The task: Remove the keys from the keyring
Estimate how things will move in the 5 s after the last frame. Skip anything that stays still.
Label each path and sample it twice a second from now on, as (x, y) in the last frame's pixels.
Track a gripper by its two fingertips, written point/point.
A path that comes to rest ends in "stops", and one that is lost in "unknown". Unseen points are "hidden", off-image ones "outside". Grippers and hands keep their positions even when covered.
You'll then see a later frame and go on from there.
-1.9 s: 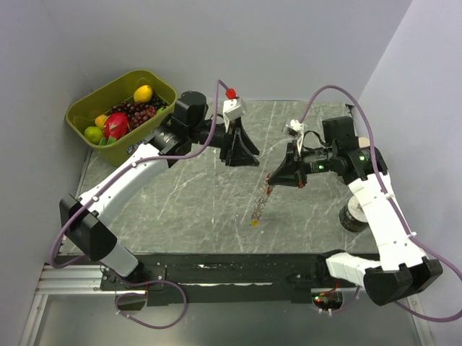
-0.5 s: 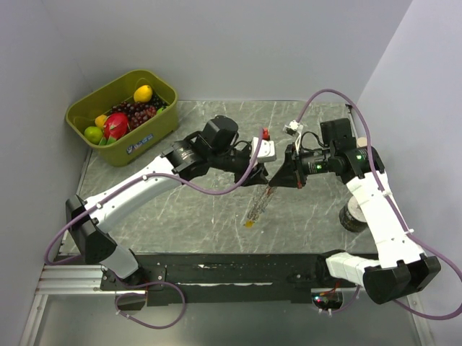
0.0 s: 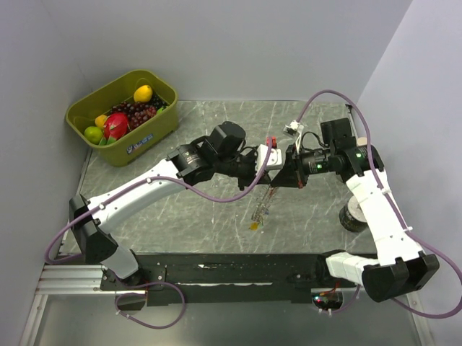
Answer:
large metal keyring with tagged keys: (263, 205) (263, 206) (266, 203) (264, 195) (264, 195) (264, 195) (263, 194) stops
key with red tag: (272, 193) (272, 194) (269, 192) (270, 189) (269, 189) (268, 188) (267, 188) stops

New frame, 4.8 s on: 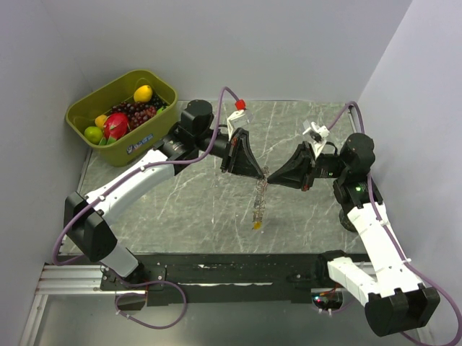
robot's left gripper: (263, 177)/(263, 177) (264, 174)/(263, 177) (263, 161)/(263, 166) (269, 175)/(269, 180) (266, 173)/(266, 177) (268, 175)/(268, 179) (267, 176)/(267, 180) (267, 179)/(267, 179) (267, 182)/(267, 182) (267, 183)/(267, 183) (265, 179)/(265, 179)

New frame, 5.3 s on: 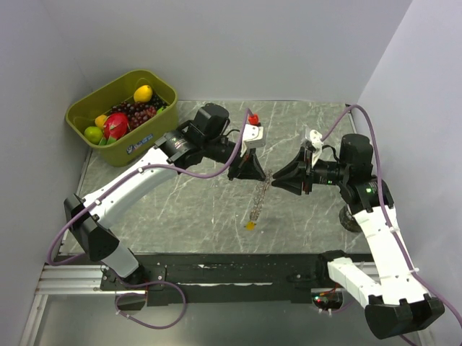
large metal keyring with tagged keys: (261, 196) (261, 195) (261, 193) (261, 193) (259, 193) (256, 193) (257, 191) (257, 189) (256, 187) (253, 197) (254, 196)
key with red tag: (266, 187) (267, 186) (266, 184) (266, 184) (268, 183) (267, 183) (264, 184) (261, 184) (258, 183) (257, 189) (258, 188)
robot's left gripper: (265, 179)/(265, 179) (265, 178)/(265, 178) (266, 176)/(266, 176) (265, 173)/(265, 173) (265, 174)/(265, 174) (264, 174)/(264, 174) (261, 171)/(261, 171) (260, 172)/(260, 172) (258, 170)/(258, 170) (257, 176)/(257, 176) (257, 177)/(257, 177)
robot's right gripper: (272, 182)/(273, 176) (269, 183)/(269, 180) (269, 181)/(269, 181) (268, 181)/(268, 181) (265, 181)/(265, 181) (262, 182)/(262, 182) (263, 180)/(263, 180) (264, 181)/(264, 181) (265, 188)/(267, 181) (264, 184)/(265, 175) (261, 182)/(262, 173)

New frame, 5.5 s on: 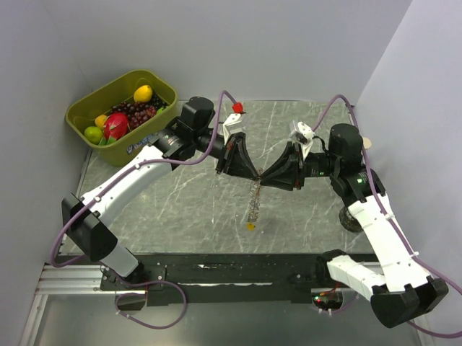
robot's left gripper: (258, 178)/(258, 178) (259, 179)/(259, 179) (260, 173)/(259, 177) (263, 177)/(263, 182) (264, 173)/(264, 178) (263, 170)/(264, 176) (265, 177)/(265, 177) (266, 178)/(266, 178) (262, 176)/(262, 176) stops
robot's right gripper: (260, 181)/(260, 177) (260, 179)/(260, 179) (261, 184)/(261, 184) (263, 181)/(263, 181) (265, 177)/(265, 177) (266, 176)/(266, 176) (266, 176)/(266, 176) (269, 180)/(271, 174) (271, 182)/(273, 175) (269, 183)/(270, 177) (267, 185)/(268, 178)

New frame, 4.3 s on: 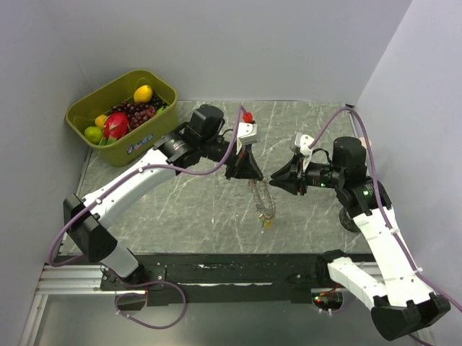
large metal keyring with tagged keys: (263, 197) (258, 193) (261, 195) (261, 195) (260, 193) (258, 189) (249, 193) (239, 190) (239, 191) (242, 189) (243, 180)
key with red tag: (264, 187) (263, 186) (264, 186) (265, 185) (266, 185) (271, 175) (284, 153) (290, 143) (288, 140) stops
robot's left gripper: (263, 178)/(263, 178) (261, 176)/(261, 176) (262, 176)/(262, 176) (262, 176)/(262, 176) (263, 176)/(263, 176) (254, 166)/(254, 166) (244, 171)/(244, 171) (239, 175)/(239, 175) (239, 172)/(239, 172) (239, 172)/(239, 172) (240, 160)/(240, 160)
robot's right gripper: (270, 181)/(271, 176) (269, 186)/(270, 179) (266, 181)/(267, 176) (264, 182)/(264, 182) (261, 186)/(261, 186) (274, 168)/(274, 168) (285, 151)/(285, 151) (291, 134)/(291, 134) (291, 137)/(293, 136) (290, 142)/(300, 138) (274, 163)/(283, 152)

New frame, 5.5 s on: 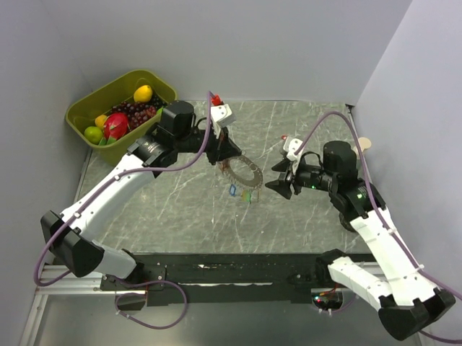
large metal keyring with tagged keys: (243, 171) (245, 168) (245, 168) (241, 164) (237, 161) (237, 160) (236, 160) (237, 161) (240, 165) (250, 175) (261, 186)
robot's left gripper: (241, 152)/(241, 152) (243, 151)/(243, 151) (243, 151)/(243, 151) (238, 146)/(238, 146) (233, 141)/(233, 141) (232, 140)/(232, 140) (231, 138)/(231, 138) (229, 139)/(229, 139) (227, 139)/(228, 140) (225, 134)/(233, 144) (240, 148)/(245, 159)
robot's right gripper: (265, 184)/(272, 169) (254, 178)/(261, 164) (253, 177)/(260, 162) (257, 187)/(263, 173) (250, 191)/(253, 179) (244, 186)/(245, 181) (247, 182)/(247, 182) (257, 180)/(257, 180) (263, 173)/(263, 173) (266, 171)/(266, 171) (267, 173)/(267, 173)

